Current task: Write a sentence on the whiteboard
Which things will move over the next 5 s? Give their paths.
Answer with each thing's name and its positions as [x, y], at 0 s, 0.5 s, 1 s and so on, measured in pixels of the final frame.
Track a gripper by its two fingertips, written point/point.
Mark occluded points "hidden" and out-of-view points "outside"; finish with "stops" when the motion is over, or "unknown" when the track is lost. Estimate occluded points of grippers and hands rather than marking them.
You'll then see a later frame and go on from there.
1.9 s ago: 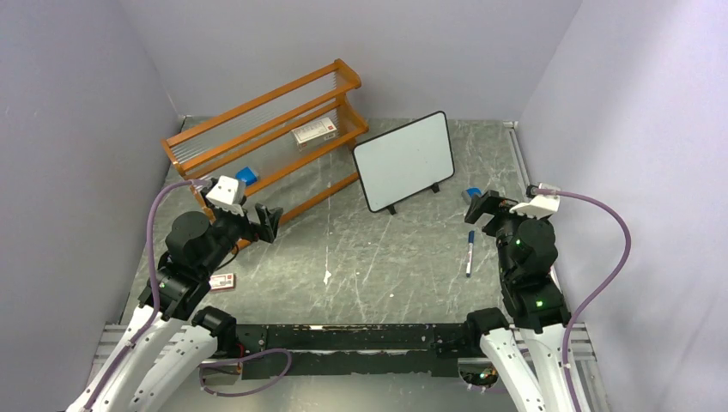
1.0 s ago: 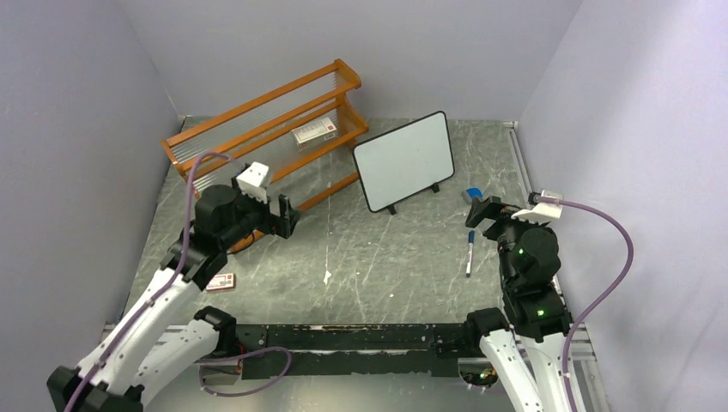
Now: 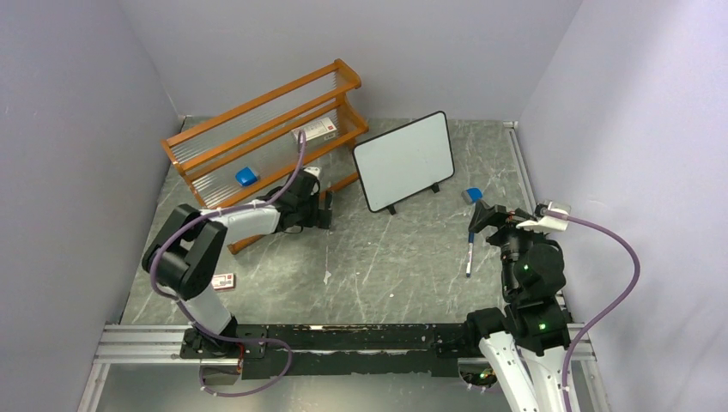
orange wooden rack: [270, 151] [258, 128] [254, 118] stops
long white box: [314, 133] [304, 117] [299, 109] stops
blue eraser block: [246, 176] [232, 154] [226, 141] stops
black-framed whiteboard: [403, 162] [403, 162] [403, 162] [403, 162] [403, 162] [403, 162] [403, 162] [403, 163] [398, 184] [389, 207] [375, 216]
robot's left gripper: [302, 216]/[331, 221] [298, 193]/[326, 197] [294, 181]/[322, 186] [288, 164]/[318, 168] [266, 180]/[298, 187] [253, 183]/[288, 189] stops
robot's right gripper: [479, 198]/[516, 207] [478, 199]/[514, 207] [460, 198]/[496, 202] [436, 201]/[468, 200] [410, 208]/[436, 206] [386, 212]/[402, 209] [386, 210]/[396, 208] [386, 206]/[390, 205] [381, 230]/[385, 229] [369, 257]/[374, 256] [352, 263]/[357, 262]

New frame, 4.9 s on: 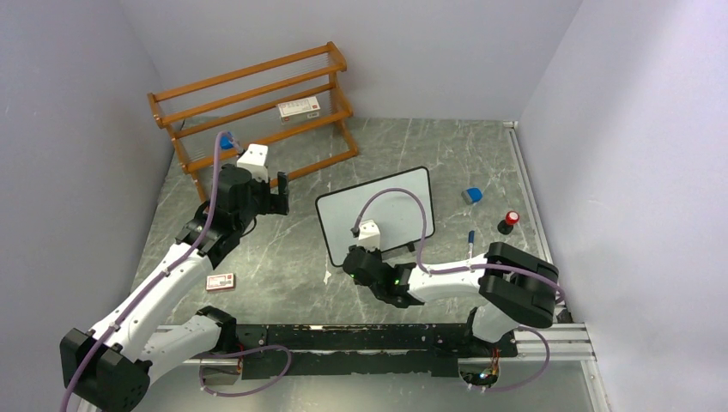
white marker pen: [470, 254] [470, 254] [470, 254] [470, 254] [470, 254] [470, 254] [467, 252] [461, 251] [449, 234] [425, 215] [385, 208]
blue marker cap: [471, 237] [471, 237] [471, 237] [471, 237] hidden hidden hidden hidden hidden [426, 195] [378, 187]
robot's left gripper: [253, 184]/[288, 190] [253, 184]/[288, 190] [247, 184]/[284, 190] [230, 187]/[268, 192] [234, 195]/[270, 202] [241, 200]/[277, 209] [242, 200]/[278, 210] [243, 201]/[278, 211] [253, 195]/[288, 205] [276, 184]/[309, 192] [298, 189]/[327, 192]
robot's right gripper: [353, 263]/[357, 262] [353, 264]/[357, 262] [348, 257]/[371, 249] [393, 226]/[427, 225] [434, 216]/[467, 224] [452, 234]/[481, 249] [459, 248]/[474, 257] [460, 250]/[460, 250] [457, 237]/[457, 237] [426, 212]/[426, 212] [387, 208]/[387, 208]

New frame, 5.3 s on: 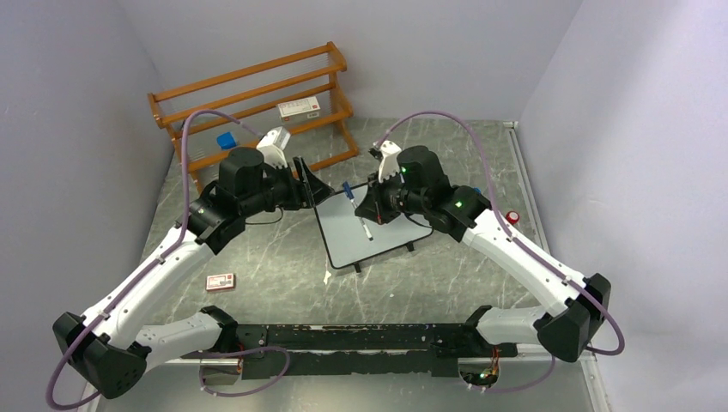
white marker pen: [357, 211] [347, 212] [337, 213] [331, 206] [325, 200] [324, 194] [324, 190] [325, 187] stops
blue marker cap: [347, 190] [336, 193] [328, 195] hidden hidden hidden hidden hidden hidden hidden hidden
robot's left gripper: [317, 191]/[334, 190] [327, 192]/[336, 190] [330, 193]/[332, 192] [320, 191]/[321, 190] [308, 182]/[309, 180] [308, 176]/[309, 175] [308, 172]/[308, 170] [308, 165]/[308, 163] stops
robot's right gripper: [358, 211]/[358, 211] [338, 215]/[338, 215] [333, 213]/[333, 213] [323, 216]/[347, 199] [341, 208]/[365, 192] [352, 209]/[370, 203] [351, 192]/[360, 186] [332, 193]/[339, 190] [326, 186]/[330, 185] stops

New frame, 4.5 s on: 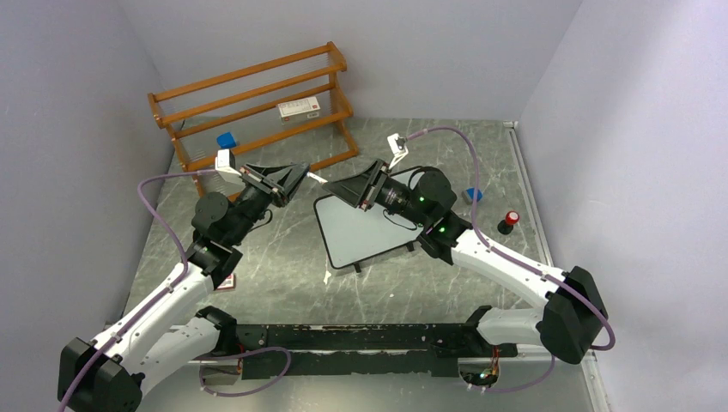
white marker pen: [325, 183] [323, 183] [321, 183] [320, 184] [321, 186] [322, 189] [328, 193] [341, 200] [355, 201] [370, 201] [377, 201]
robot's left gripper: [307, 164]/[307, 162] [307, 164]/[306, 162] [308, 166]/[308, 164] [301, 166]/[301, 165] [303, 167]/[303, 165] [302, 167]/[302, 166] [304, 178]/[303, 177] [286, 175]/[285, 174] [287, 190]/[288, 188] [283, 212]/[286, 212] [276, 235]/[278, 234]
robot's right gripper: [324, 185]/[327, 184] [322, 185]/[325, 184] [319, 186]/[321, 186] [320, 183]/[322, 182] [317, 186]/[320, 186] [318, 186]/[319, 186] [322, 196]/[323, 195] [340, 204]/[341, 203] [359, 204]/[361, 203] [375, 201]/[377, 199] [377, 202]/[379, 200]

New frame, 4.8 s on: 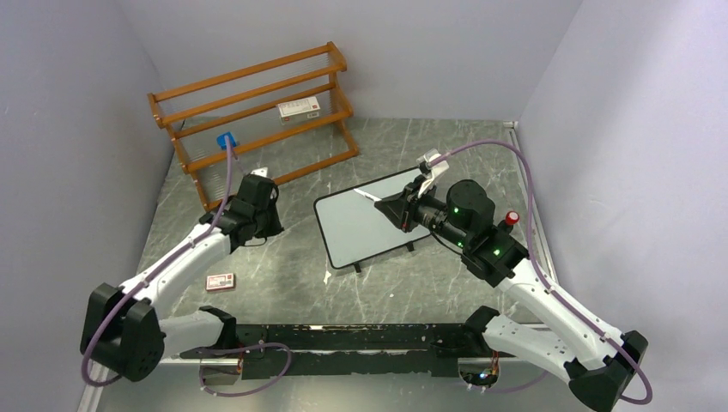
white marker pen: [378, 201] [377, 201] [376, 201] [373, 202] [368, 204] [369, 211] [371, 217] [365, 221] [363, 223] [360, 228] [356, 233]
robot's left gripper: [276, 226]/[279, 226] [278, 247]/[281, 247] [268, 240]/[290, 240] [260, 204]/[291, 209] [274, 175]/[302, 192] [296, 188]/[318, 202] [313, 200]/[327, 209] [319, 201]/[327, 208] [325, 205]/[328, 208] stops
robot's right gripper: [377, 202]/[379, 200] [377, 202]/[379, 201] [375, 205]/[377, 204] [372, 203]/[374, 202] [367, 204]/[369, 202] [368, 210]/[371, 209] [366, 217]/[369, 216] [361, 220]/[363, 219] [358, 222]/[360, 220] [354, 228]/[357, 226] [353, 233]/[356, 231]

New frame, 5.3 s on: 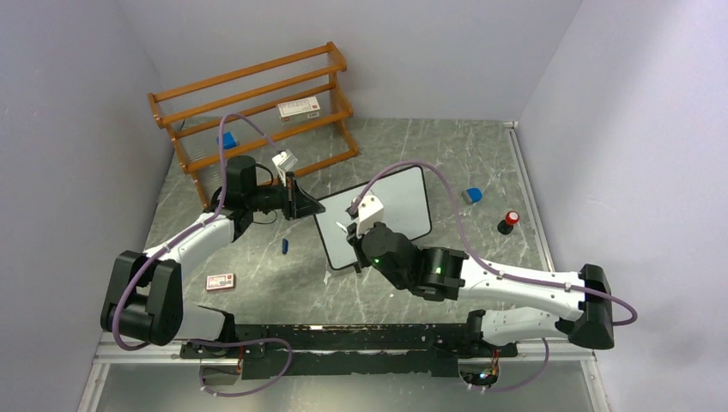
robot's right gripper: [349, 235]/[352, 233] [346, 236]/[349, 234] [339, 230]/[342, 228] [337, 228]/[340, 226] [340, 226]/[343, 224] [341, 226]/[344, 224] [340, 225]/[343, 223] [336, 225]/[339, 223] [332, 228]/[335, 226] [331, 232]/[334, 231] [336, 236]/[339, 234]

